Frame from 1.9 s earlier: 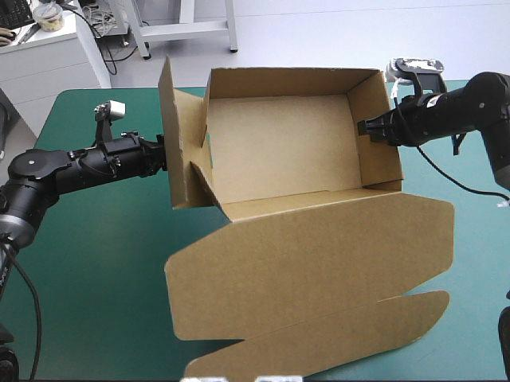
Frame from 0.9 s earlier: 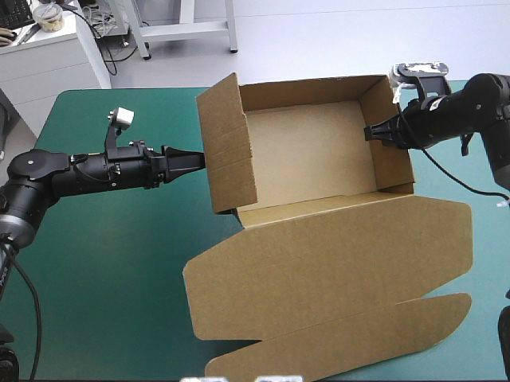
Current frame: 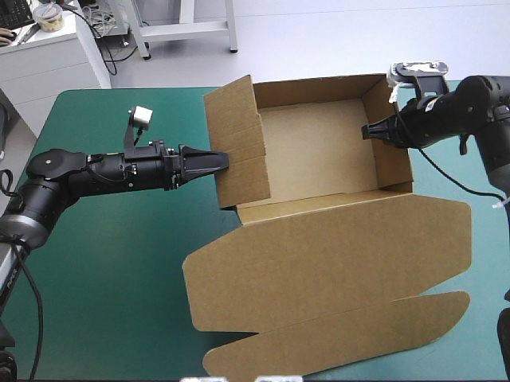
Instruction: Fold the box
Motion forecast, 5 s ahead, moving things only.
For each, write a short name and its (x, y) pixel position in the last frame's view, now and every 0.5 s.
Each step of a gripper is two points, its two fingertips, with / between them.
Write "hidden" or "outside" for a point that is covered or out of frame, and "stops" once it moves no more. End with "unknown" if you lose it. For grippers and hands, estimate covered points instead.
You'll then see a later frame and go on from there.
brown cardboard box: (324, 224) (309, 223) (296, 224) (279, 221) (278, 223) (279, 238) (281, 253) (283, 258) (286, 257) stops
left gripper: (228, 158)/(228, 163) (227, 158)/(227, 163) (224, 167)/(224, 172) (213, 163)/(210, 168) (207, 162)/(204, 167) (213, 168)/(209, 172) (219, 174)/(213, 177) (223, 180)/(218, 181) (227, 184)/(223, 186) (222, 153)/(218, 155) (204, 140)/(200, 143)
right gripper: (379, 142)/(386, 142) (362, 144)/(369, 144) (347, 147)/(354, 147) (333, 150)/(340, 150) (330, 152)/(337, 152) (335, 161)/(342, 161) (340, 170)/(347, 170) (337, 176)/(350, 174) (329, 181)/(352, 176) (328, 157)/(356, 151) (336, 145)/(365, 141)

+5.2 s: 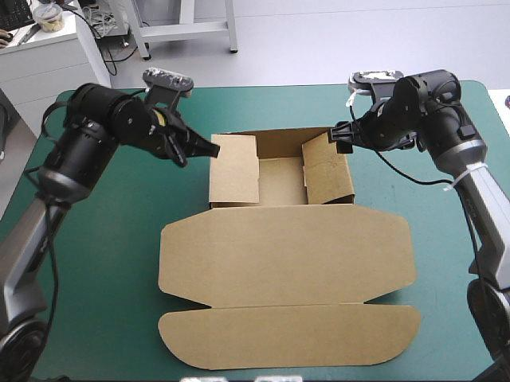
brown cardboard box: (287, 256) (285, 255) (284, 254) (293, 252) (374, 197) (426, 198) (436, 204) stops
left gripper: (191, 150)/(187, 153) (161, 199)/(157, 202) (130, 249)/(127, 252) (110, 280)/(107, 283) (108, 280)/(106, 283) (100, 275)/(97, 278) (94, 275)/(92, 278) (92, 273)/(90, 277) (94, 270)/(91, 273) (89, 279)/(90, 282) (84, 291)/(88, 294)
right gripper: (343, 152)/(371, 147) (339, 164)/(364, 159) (335, 175)/(356, 172) (338, 175)/(350, 173) (440, 133)/(447, 134) (501, 145)/(502, 148) outside outside (443, 158)/(461, 165) (432, 191)/(444, 194) (418, 231)/(425, 230)

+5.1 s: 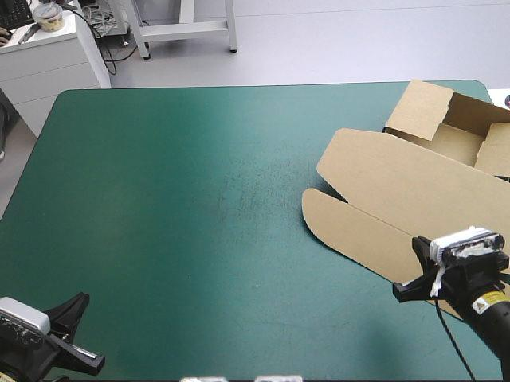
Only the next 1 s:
right gripper: (415, 239)/(421, 237) (422, 269)/(429, 267) (436, 280)/(442, 279)

